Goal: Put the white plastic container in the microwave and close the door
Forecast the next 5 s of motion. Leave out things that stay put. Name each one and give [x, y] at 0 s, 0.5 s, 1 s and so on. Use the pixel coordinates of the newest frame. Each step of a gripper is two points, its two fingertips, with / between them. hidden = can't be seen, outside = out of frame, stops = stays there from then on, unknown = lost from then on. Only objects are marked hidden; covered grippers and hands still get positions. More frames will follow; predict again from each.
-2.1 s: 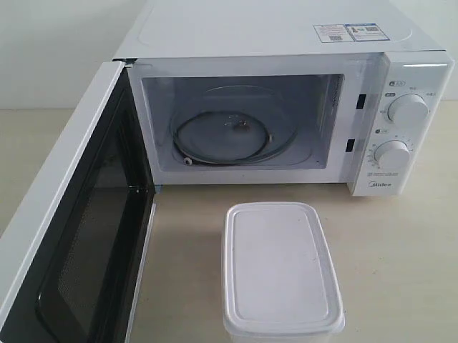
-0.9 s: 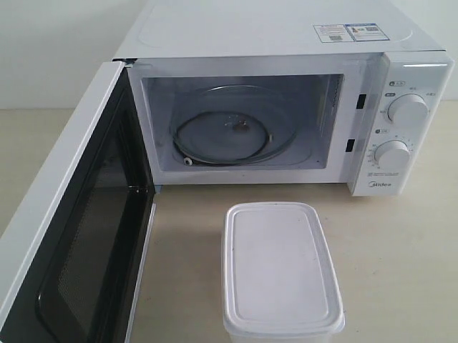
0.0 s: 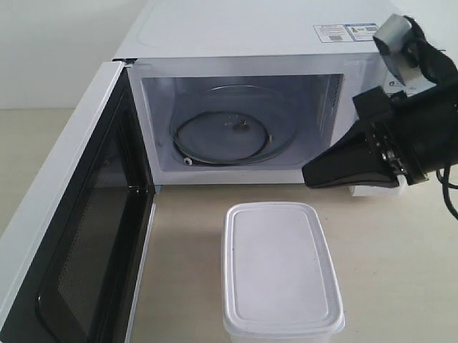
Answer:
white plastic container: [280, 274] [280, 274] [280, 274] [267, 278] [271, 257] [285, 205] [292, 244] [280, 285] [262, 311] [233, 261] [233, 218]
right gripper: [303, 173]/[308, 184] [317, 208]/[328, 220] [311, 249]/[338, 268] [302, 259]/[320, 270] [313, 241]/[327, 252] [339, 199]/[347, 209] [349, 240]/[355, 249] [336, 277]/[342, 284] [314, 303]/[321, 309] [283, 272]/[286, 286] [278, 229]/[280, 244]

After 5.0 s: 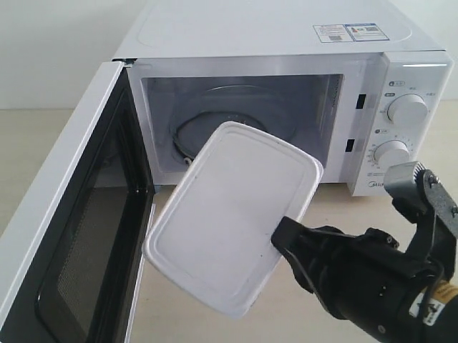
white plastic container: [233, 218] [242, 186] [236, 157] [242, 139] [231, 128] [225, 123] [228, 125] [230, 128] [230, 126] [227, 122] [225, 119]
right gripper: [278, 229]/[280, 244] [271, 194]/[272, 213] [256, 158]/[258, 183] [260, 131]/[259, 159] [246, 117]/[247, 145] [233, 122]/[250, 140] [219, 156]/[277, 150] [206, 191]/[304, 160] [197, 198]/[310, 162] [192, 187]/[303, 158] [188, 175]/[295, 154]

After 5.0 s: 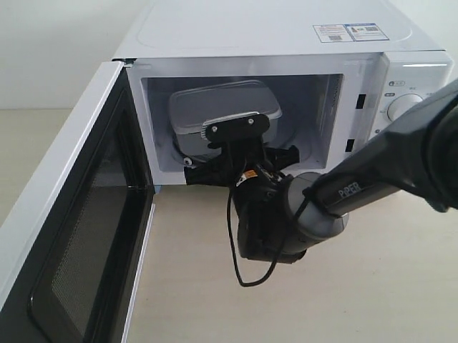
right gripper: [188, 175]/[295, 154] [220, 257]/[339, 187] [252, 338]/[383, 220] [248, 333]/[388, 228] [259, 305]/[417, 207] [313, 209]/[322, 157] outside outside outside outside outside

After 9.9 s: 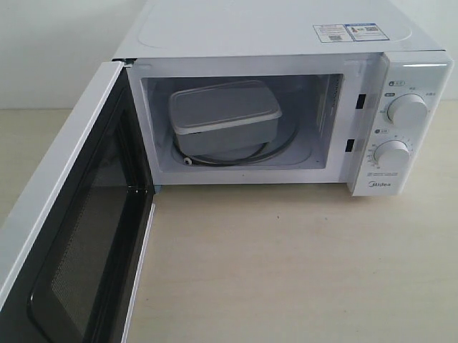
microwave door: [82, 224] [103, 228] [162, 208] [231, 183] [253, 152] [251, 135] stops
left gripper: outside [73, 224]/[74, 213] [119, 190]/[117, 176] [177, 148]/[171, 130] [195, 95]/[184, 84] [162, 112]/[163, 88] [51, 121]/[47, 106] outside outside outside outside

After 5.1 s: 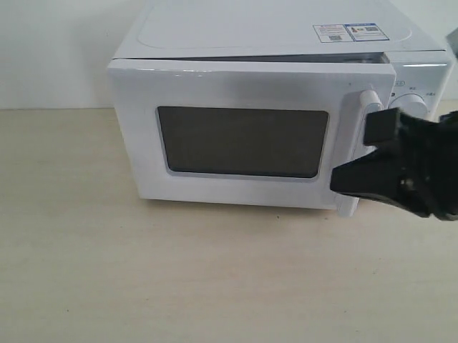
right gripper: [331, 184]/[334, 173] [298, 158]/[357, 144] [274, 151]/[435, 136] [255, 146]/[421, 135] [261, 123]/[416, 120] [260, 120]/[410, 115] [262, 131]/[420, 119] [276, 143]/[448, 126] [282, 147]/[457, 134] stops

